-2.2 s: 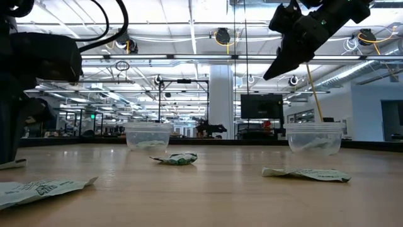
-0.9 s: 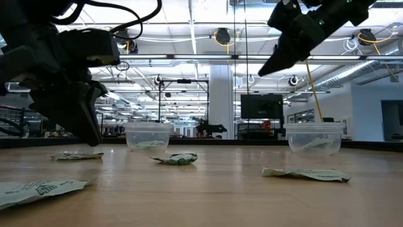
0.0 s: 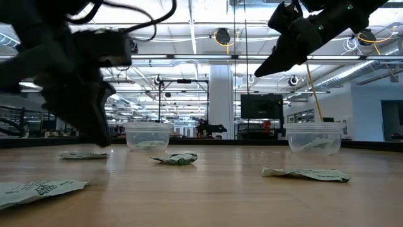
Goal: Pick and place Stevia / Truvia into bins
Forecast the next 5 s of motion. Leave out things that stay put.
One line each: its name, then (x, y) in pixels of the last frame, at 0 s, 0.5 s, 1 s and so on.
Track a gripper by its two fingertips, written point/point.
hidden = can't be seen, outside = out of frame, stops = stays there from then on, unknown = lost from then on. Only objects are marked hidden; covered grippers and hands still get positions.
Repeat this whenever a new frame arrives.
pale green sweetener packet: (84, 155) (85, 154) (86, 154) (94, 149) (127, 126) (153, 111) (150, 127) (147, 143) stops
robot's left gripper: (109, 145)/(107, 145) (97, 130)/(94, 130) (86, 150)/(81, 152) (83, 157)/(81, 157) (125, 125)/(125, 125) (153, 113)/(153, 113) (150, 124)/(151, 125) (168, 99)/(169, 99) (200, 60)/(201, 58) (197, 61)/(198, 60) (195, 62)/(197, 62)
robot's right gripper: (262, 70)/(262, 72) (263, 75)/(263, 76) (263, 75)/(263, 76) (263, 74)/(263, 76) (263, 74)/(262, 75) (263, 74)/(262, 75) (263, 73)/(262, 74) (280, 18)/(274, 22) outside/(280, 1) (263, 18)/(259, 22) (265, 88)/(256, 92)

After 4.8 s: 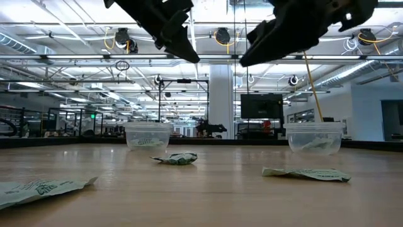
pale green sweetener packet: (306, 175) (300, 173) (294, 172) (271, 165) (266, 162) (279, 144) (297, 88) (304, 108) (310, 128) (315, 144) (315, 144)
robot's left gripper: (196, 61)/(198, 60) (194, 63)/(196, 63) (194, 64)/(196, 63) (194, 64)/(196, 63) (194, 64)/(196, 63) (193, 65)/(195, 65) (192, 66)/(194, 65) (192, 66)/(194, 65) (193, 66)/(195, 65) (169, 66)/(165, 60) (189, 76)/(187, 71)
robot's right gripper: (254, 60)/(249, 63) (302, 110)/(280, 117) (307, 145)/(283, 147) (284, 158)/(268, 156) (279, 159)/(270, 158) (273, 123)/(272, 123) (306, 83)/(306, 83) (315, 111)/(314, 110) (302, 105)/(299, 103) (283, 86)/(281, 85) (281, 85)/(279, 84)

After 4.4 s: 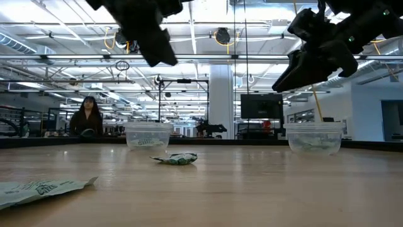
crumpled green sweetener packet: (174, 159) (175, 159) (175, 159) (176, 158) (176, 157) (178, 118) (168, 127) (159, 136) (155, 139) stops
robot's left gripper: (176, 62)/(173, 56) (185, 67)/(182, 61) (191, 132)/(188, 130) (183, 156)/(179, 156) (172, 166)/(171, 167) (182, 113)/(181, 113) (157, 115)/(157, 115) (153, 127)/(153, 128) (152, 124)/(153, 125) (163, 69)/(161, 64) (148, 123)/(134, 121)

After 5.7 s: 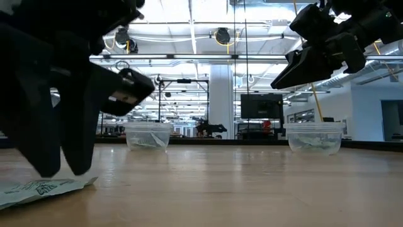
pale green sweetener packet: (37, 192) (133, 173) (213, 153) (213, 153) (213, 153) (214, 153) (223, 146) (256, 116) (314, 118) (316, 126) (318, 135)
robot's left gripper: (82, 160)/(54, 160) (159, 167)/(149, 173) (217, 138)/(218, 140) (228, 106)/(230, 108) (197, 38)/(200, 37) (188, 38)/(191, 37) (188, 39)/(191, 38) (184, 45)/(187, 44) (184, 45)/(187, 44) (184, 44)/(187, 43) (180, 46)/(182, 46)
robot's right gripper: (281, 80)/(278, 81) (281, 80)/(278, 81) (281, 68)/(275, 70) (258, 97)/(248, 96) (229, 130)/(223, 127) (234, 151)/(228, 146) (233, 151)/(233, 150) (260, 104)/(260, 104) (313, 108)/(313, 108) (314, 113)/(313, 113) (299, 62)/(298, 64)

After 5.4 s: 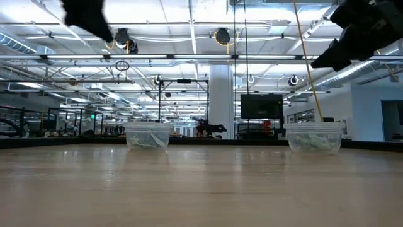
robot's left gripper: (116, 42)/(118, 41) (82, 53)/(84, 51) (104, 52)/(105, 49) (94, 48)/(94, 45) (97, 49)/(94, 46) stops
robot's right gripper: (318, 57)/(316, 59) (322, 55)/(319, 58) (331, 41)/(328, 45) (337, 41)/(333, 45) (330, 49)/(326, 53) (329, 58)/(325, 61) stops

